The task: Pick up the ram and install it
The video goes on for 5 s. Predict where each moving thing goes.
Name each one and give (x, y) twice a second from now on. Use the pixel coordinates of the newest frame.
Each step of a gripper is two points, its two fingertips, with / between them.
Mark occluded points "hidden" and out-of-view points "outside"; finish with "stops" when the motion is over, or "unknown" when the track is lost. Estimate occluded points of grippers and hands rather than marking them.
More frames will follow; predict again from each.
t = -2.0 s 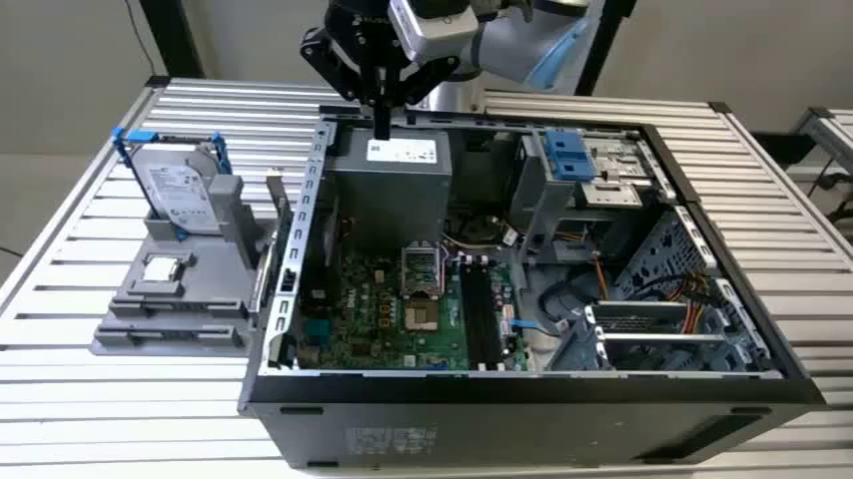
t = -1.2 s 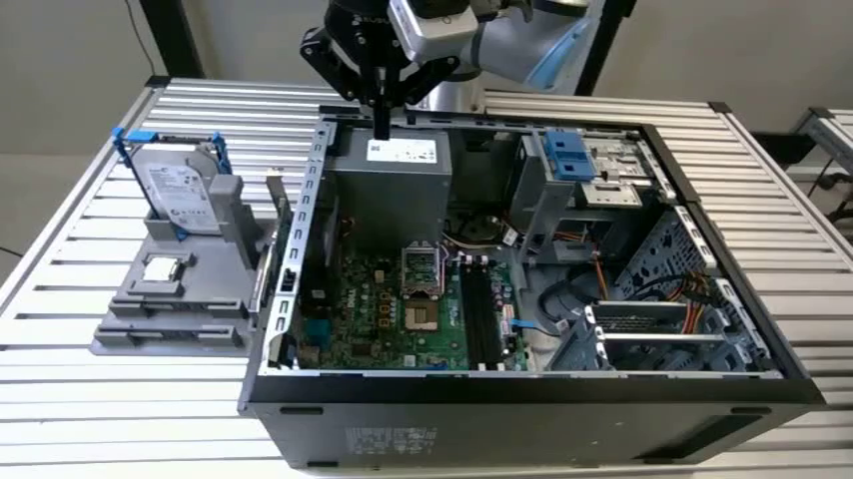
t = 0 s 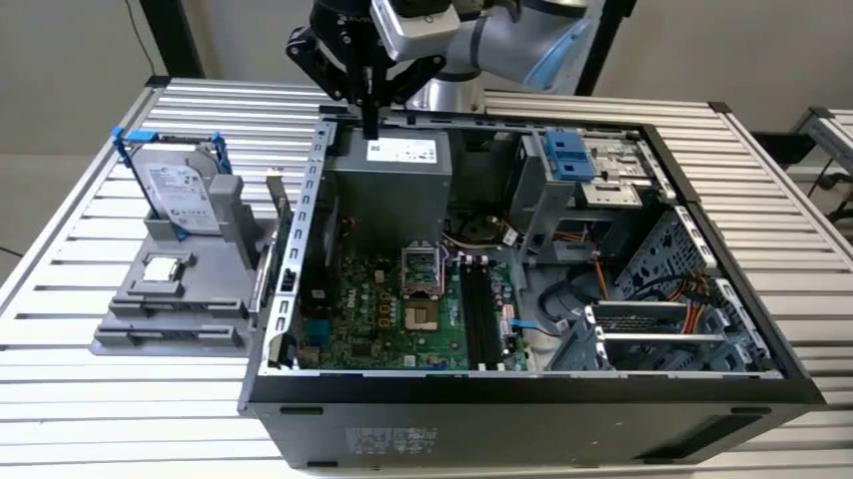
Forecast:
gripper: (373, 133)/(373, 133) (367, 133)/(367, 133) (359, 133)/(359, 133) (352, 132)/(352, 132) (345, 132)/(345, 132) (336, 132)/(336, 132) (329, 132)/(329, 132) (323, 131)/(323, 131) (316, 131)/(316, 131) (309, 131)/(309, 131) (302, 131)/(302, 131)

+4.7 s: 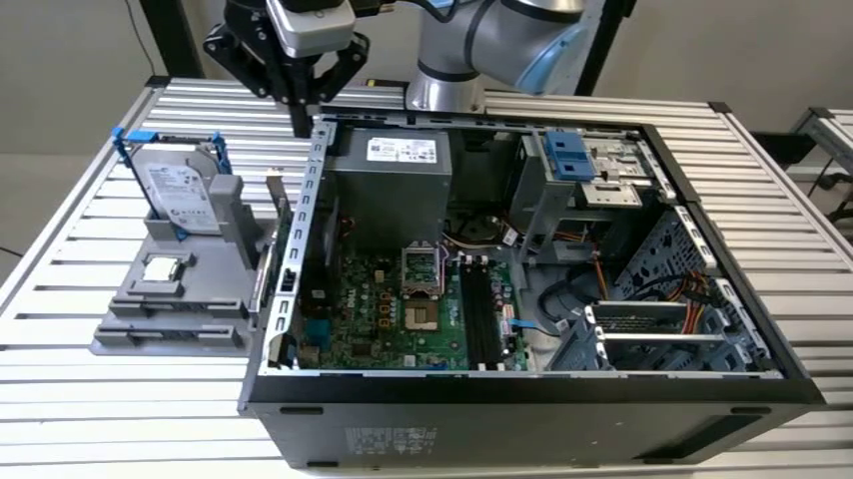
gripper: (306, 131)/(306, 131) (299, 131)/(299, 131) (289, 130)/(289, 130) (279, 130)/(279, 130) (269, 129)/(269, 129) (258, 129)/(258, 129) (248, 129)/(248, 129) (238, 128)/(238, 128) (226, 128)/(226, 128) (214, 128)/(214, 128) (204, 127)/(204, 127)

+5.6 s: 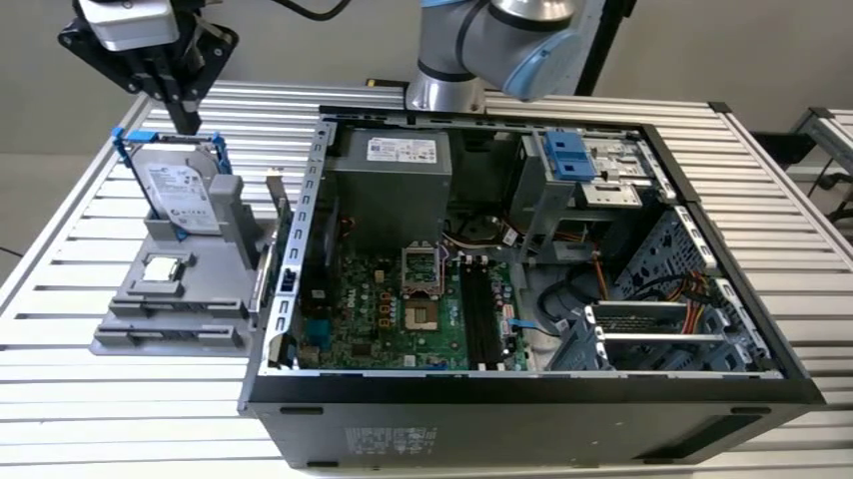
gripper: (192, 127)/(192, 127) (181, 126)/(181, 126) (175, 126)/(175, 126) (167, 125)/(167, 125) (160, 125)/(160, 125) (152, 124)/(152, 124) (145, 124)/(145, 124) (140, 124)/(140, 124) (139, 124)/(139, 124) (137, 125)/(137, 125) (134, 128)/(134, 128)

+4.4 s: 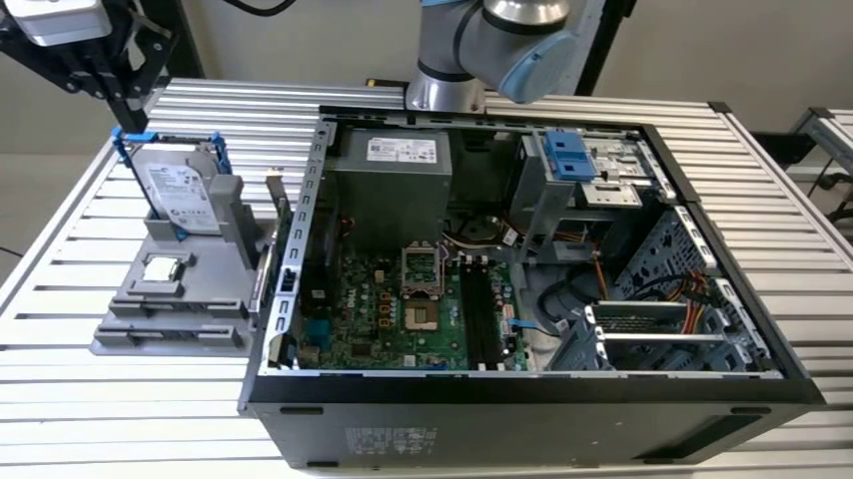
gripper: (137, 125)/(137, 125) (134, 128)/(134, 128) (131, 132)/(131, 132) (128, 137)/(128, 137) (125, 143)/(125, 143) (121, 149)/(121, 149) (118, 155)/(118, 155) (113, 162)/(113, 162) (109, 169)/(109, 169) (106, 176)/(106, 176) (102, 182)/(102, 182)

